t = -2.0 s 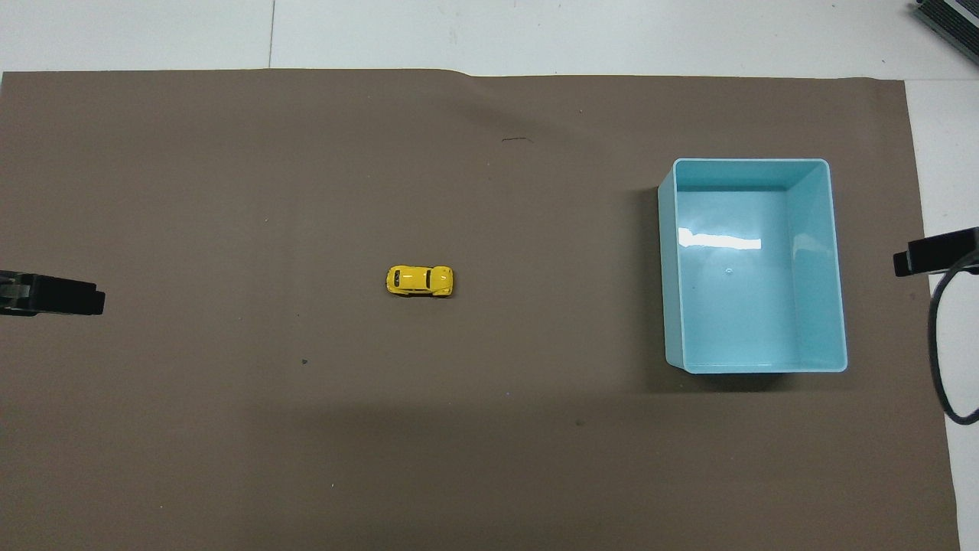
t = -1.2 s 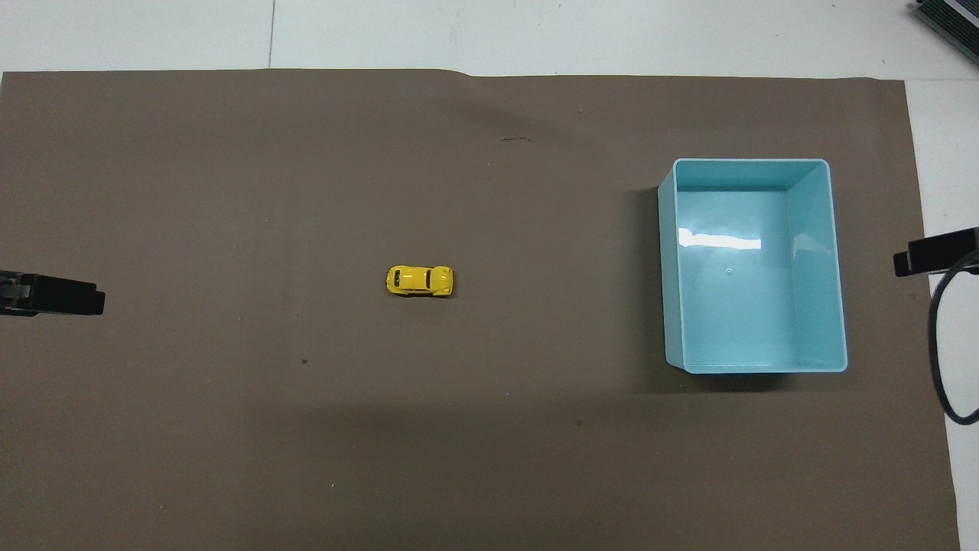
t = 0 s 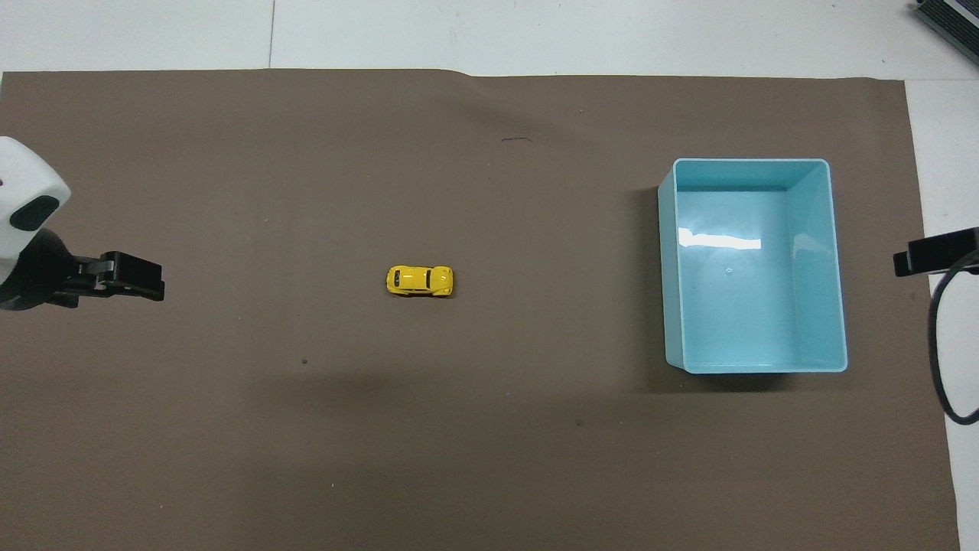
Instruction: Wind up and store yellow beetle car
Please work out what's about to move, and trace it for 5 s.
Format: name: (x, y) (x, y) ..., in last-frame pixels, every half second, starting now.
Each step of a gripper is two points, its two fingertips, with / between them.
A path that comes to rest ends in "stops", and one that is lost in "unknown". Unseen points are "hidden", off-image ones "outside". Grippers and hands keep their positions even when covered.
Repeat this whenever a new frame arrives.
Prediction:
robot's left gripper: (156, 291)/(74, 299) (198, 261)/(128, 297) (219, 223)/(179, 288) (254, 203)/(241, 273) (340, 217)/(339, 280) (378, 231)/(386, 287) (413, 255)/(422, 307) (412, 249)/(423, 301) (413, 257)/(421, 295) (415, 264)/(420, 288) (410, 263)/(415, 288)

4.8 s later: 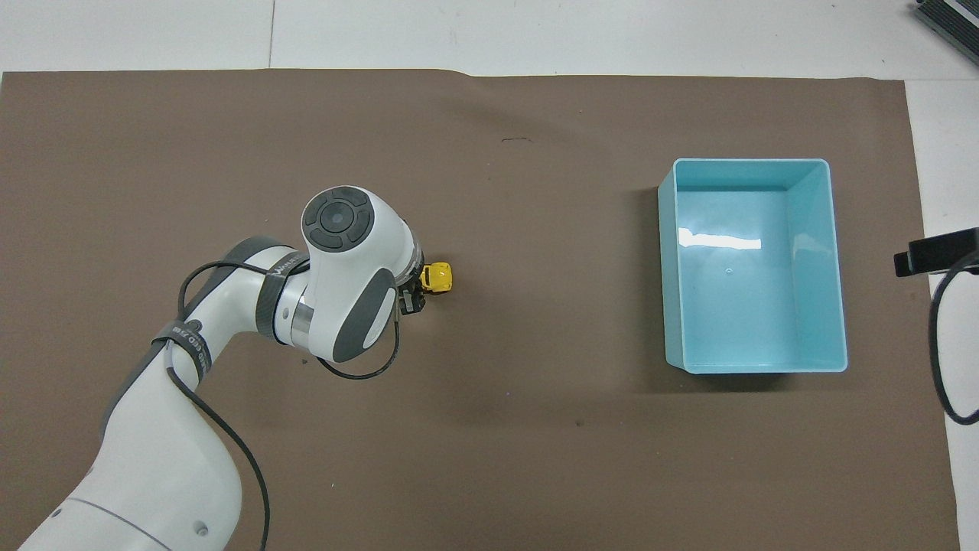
yellow toy beetle car: (418, 279) (404, 277) (374, 274) (355, 272) (346, 271) (340, 271) (390, 266) (508, 253) (616, 240) stops
robot's left gripper: (414, 264)/(418, 288) (398, 263)/(403, 287) (368, 259)/(373, 282) (348, 257)/(353, 281) (337, 256)/(341, 280) (335, 256)/(339, 279) (319, 232)/(325, 283) (321, 223)/(323, 276) (318, 210)/(317, 266) (307, 187)/(298, 247) (270, 182)/(246, 242)
robot's right gripper: outside/(903, 264) outside/(903, 264) outside/(903, 264) outside/(903, 264) outside/(903, 264) outside/(903, 264) outside/(903, 264) outside/(904, 264) outside/(904, 264) outside/(896, 265) (953, 256)/(868, 270)

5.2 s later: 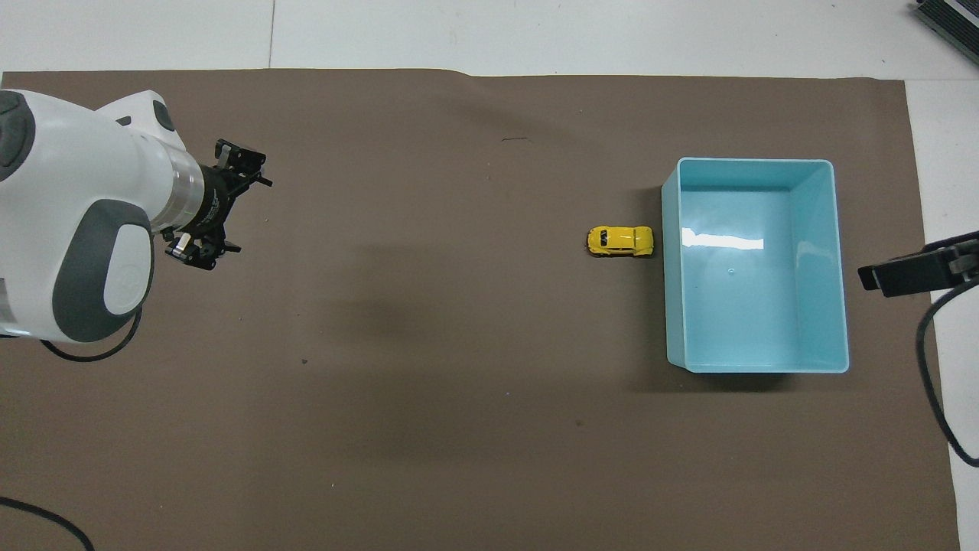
robot's left gripper: (262, 184)/(234, 244) (241, 194)/(198, 249) (215, 221)/(154, 262) (181, 238)/(111, 266) (150, 263)/(72, 271) (108, 271)/(20, 274) (86, 285)/outside (95, 286)/(2, 284) (105, 284)/(16, 283) stops
robot's right gripper: (948, 250)/(868, 276) (919, 242)/(853, 291) (858, 227)/(818, 297) (793, 214)/(775, 287) (744, 195)/(737, 264) (716, 191)/(714, 256) (682, 187)/(681, 247) (659, 188)/(658, 245) (636, 185)/(635, 239) (629, 189)/(628, 242) (617, 203)/(618, 254)

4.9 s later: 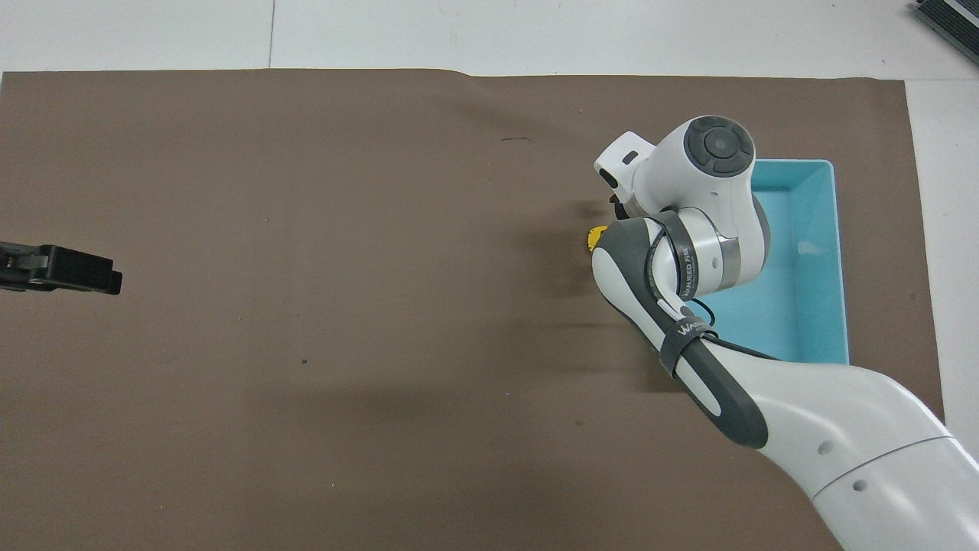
yellow toy beetle car: (620, 240) (620, 240) (618, 238) (616, 234) (606, 224) (618, 216) (689, 221) (735, 250) (761, 272) (760, 281) (749, 283)
robot's left gripper: (111, 284)/(21, 282) (106, 284)/(17, 282) (100, 286)/(11, 280) (96, 286)/(7, 280) (95, 287)/(6, 280) (101, 287)/(12, 280) (91, 287)/(1, 280) stops
robot's right gripper: (616, 201)/(617, 253) (616, 211)/(617, 255) (614, 223)/(615, 247) (610, 222)/(610, 246) (608, 209)/(608, 234) (614, 202)/(613, 229) (690, 205)/(689, 234) (746, 231)/(748, 259) (749, 260)/(751, 288) (759, 266)/(761, 293) (742, 268)/(744, 293)

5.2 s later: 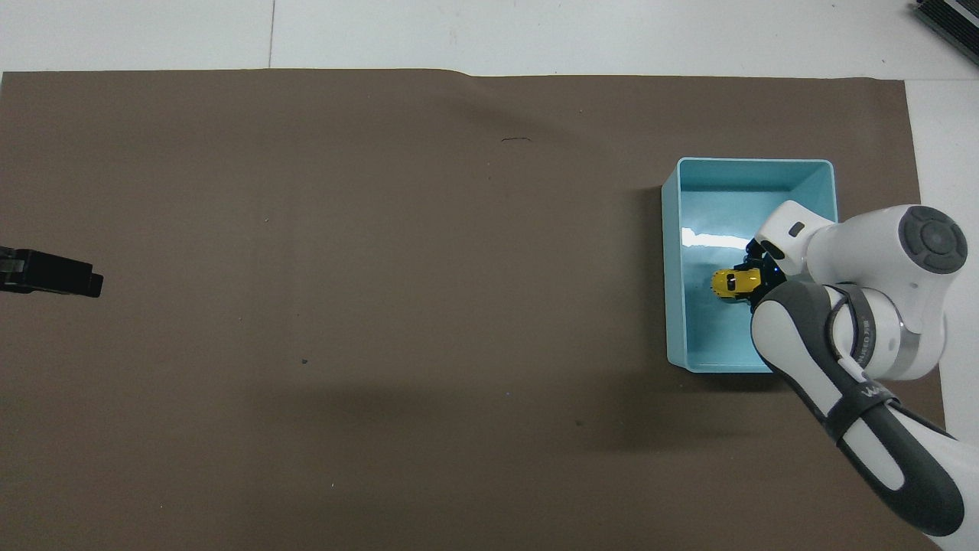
robot's right gripper: (740, 268)/(742, 293) (734, 267)/(736, 291) (734, 258)/(737, 299) (734, 246)/(738, 296) (743, 226)/(748, 280) (754, 206)/(759, 264) (776, 191)/(775, 253) (812, 176)/(792, 240) (850, 169)/(810, 228) (885, 182)/(826, 224) (892, 197)/(825, 228)

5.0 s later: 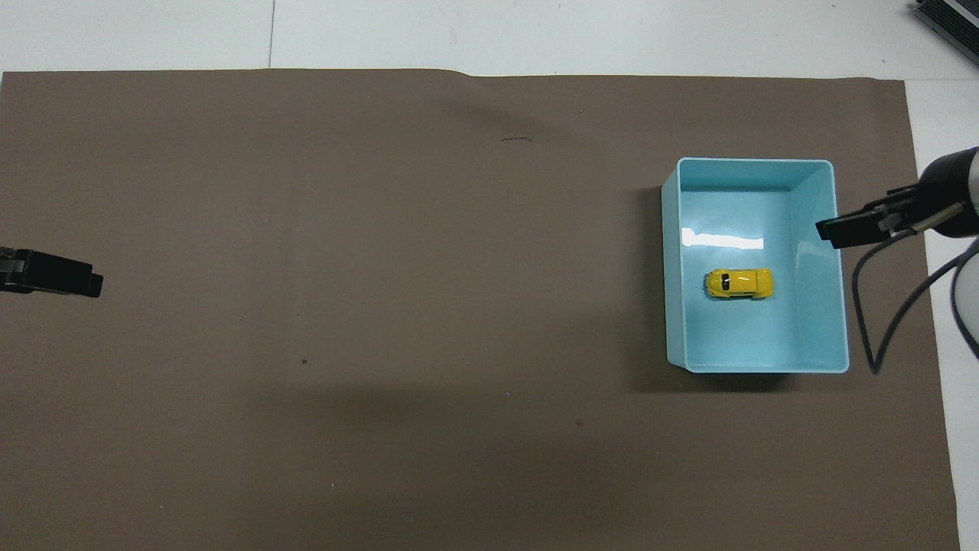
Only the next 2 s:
robot's right gripper: (892, 198)/(824, 228) (931, 219)/(856, 235) (952, 245)/(872, 243) (957, 248)/(876, 244) (960, 248)/(879, 244)

